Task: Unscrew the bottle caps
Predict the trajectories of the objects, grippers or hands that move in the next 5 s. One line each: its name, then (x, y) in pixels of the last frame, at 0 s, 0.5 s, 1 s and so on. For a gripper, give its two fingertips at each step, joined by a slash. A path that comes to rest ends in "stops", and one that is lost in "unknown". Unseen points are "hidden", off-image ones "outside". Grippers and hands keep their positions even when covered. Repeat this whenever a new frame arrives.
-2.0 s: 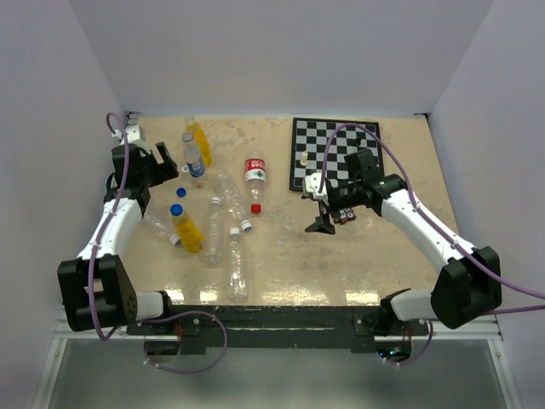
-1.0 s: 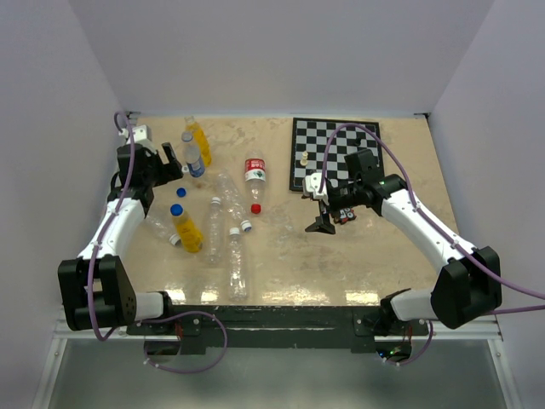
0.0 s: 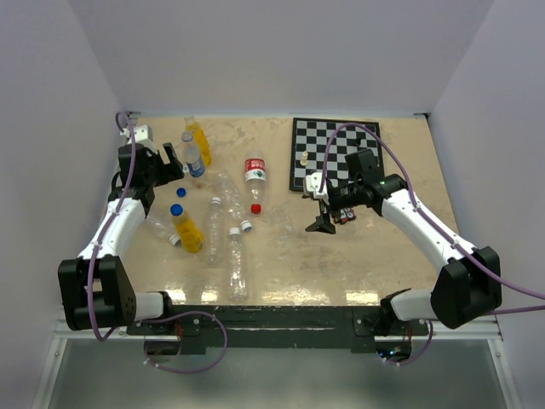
left gripper: (183, 175)/(170, 166) (183, 175)/(170, 166) (183, 175)/(170, 166) (183, 175)/(170, 166) (184, 169)/(173, 168) (188, 159)/(179, 175) (198, 165)/(186, 181) (210, 175)/(194, 189) (216, 186)/(199, 195) (221, 196)/(202, 201) (213, 202)/(192, 205)

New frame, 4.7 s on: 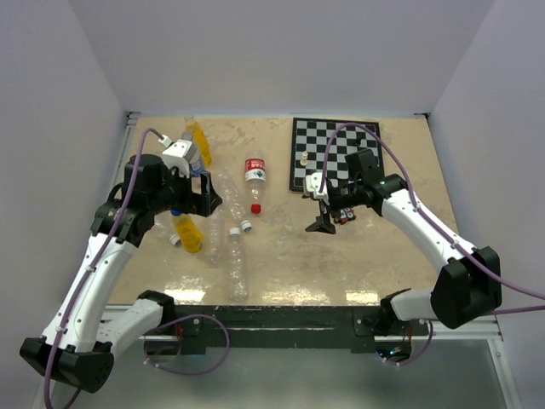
orange drink bottle with blue cap: (186, 229) (186, 229) (186, 229) (186, 229) (186, 229) (186, 229) (186, 229) (186, 232) (203, 219) (228, 210) (281, 214)
left gripper: (222, 200)/(203, 204) (205, 203)/(183, 205) (197, 211)/(171, 212) (197, 219)/(168, 218) (198, 221)/(168, 220) (197, 221)/(168, 220) (192, 221)/(174, 221) (191, 222)/(173, 222) (206, 207)/(190, 212) (231, 196)/(216, 204) (285, 202)/(270, 208)
right gripper: (306, 230)/(301, 197) (306, 230)/(301, 197) (306, 230)/(301, 197) (306, 230)/(301, 197) (305, 230)/(301, 197) (305, 230)/(301, 197) (305, 230)/(301, 197) (305, 230)/(301, 197) (303, 233)/(298, 200) (299, 235)/(295, 202) (292, 234)/(291, 201)

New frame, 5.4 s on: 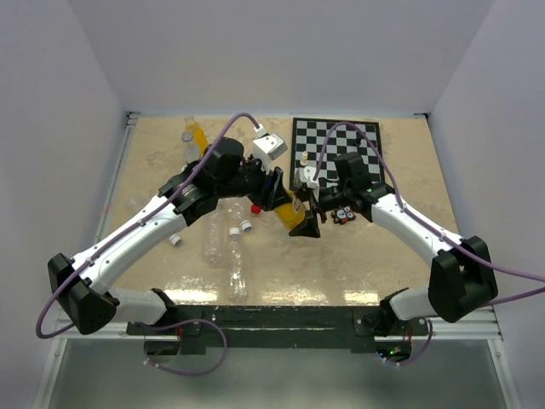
orange drink bottle with blue cap: (288, 212) (291, 214) (293, 216) (296, 221) stops
left gripper: (290, 201)/(276, 205) (290, 206)/(279, 201) (286, 210)/(275, 195) (260, 211)/(237, 183) (263, 223)/(244, 192) (270, 228)/(255, 195) (275, 228)/(267, 199) (278, 223)/(274, 208) (278, 220)/(275, 211) (276, 215)/(272, 213) (273, 220)/(266, 210)
right gripper: (289, 234)/(292, 199) (289, 235)/(295, 202) (291, 237)/(298, 206) (300, 239)/(302, 212) stops

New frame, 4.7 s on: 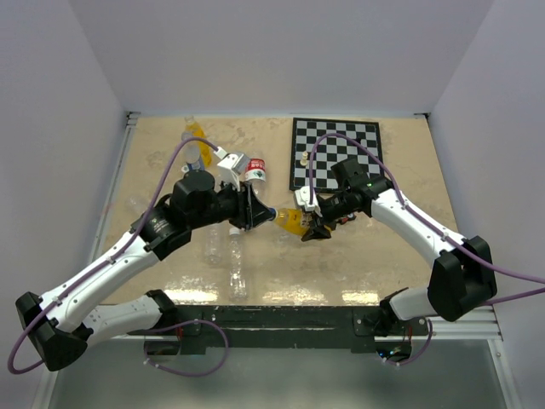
left gripper: (276, 214)/(271, 214) (271, 224)/(263, 209) (266, 234)/(256, 203) (266, 239)/(257, 202) (271, 234)/(266, 204) (274, 224)/(272, 205) (275, 222)/(272, 208) (275, 220)/(271, 211) (273, 215)/(268, 213) (268, 218)/(253, 203) (262, 224)/(244, 193)

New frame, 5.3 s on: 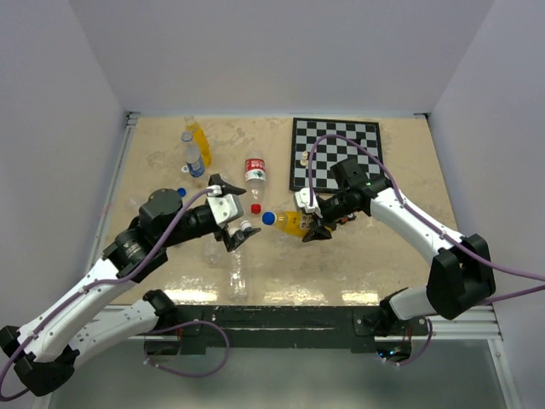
left gripper: (261, 229)/(247, 192) (261, 232)/(248, 193) (261, 234)/(248, 195) (260, 236)/(248, 196) (260, 237)/(249, 197) (261, 239)/(250, 198) (263, 239)/(253, 199) (268, 237)/(260, 198) (271, 234)/(266, 202) (273, 227)/(270, 213) (272, 224)/(267, 214)

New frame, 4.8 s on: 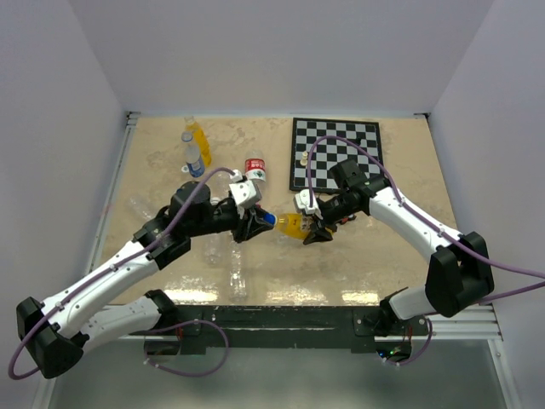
left gripper: (273, 226)/(269, 214) (268, 219)/(262, 216) (268, 220)/(262, 216) (267, 219)/(248, 209) (260, 227)/(241, 202) (262, 233)/(247, 201) (264, 240)/(253, 200) (265, 239)/(255, 200) (267, 239)/(258, 200) (270, 237)/(262, 204) (269, 231)/(264, 212)

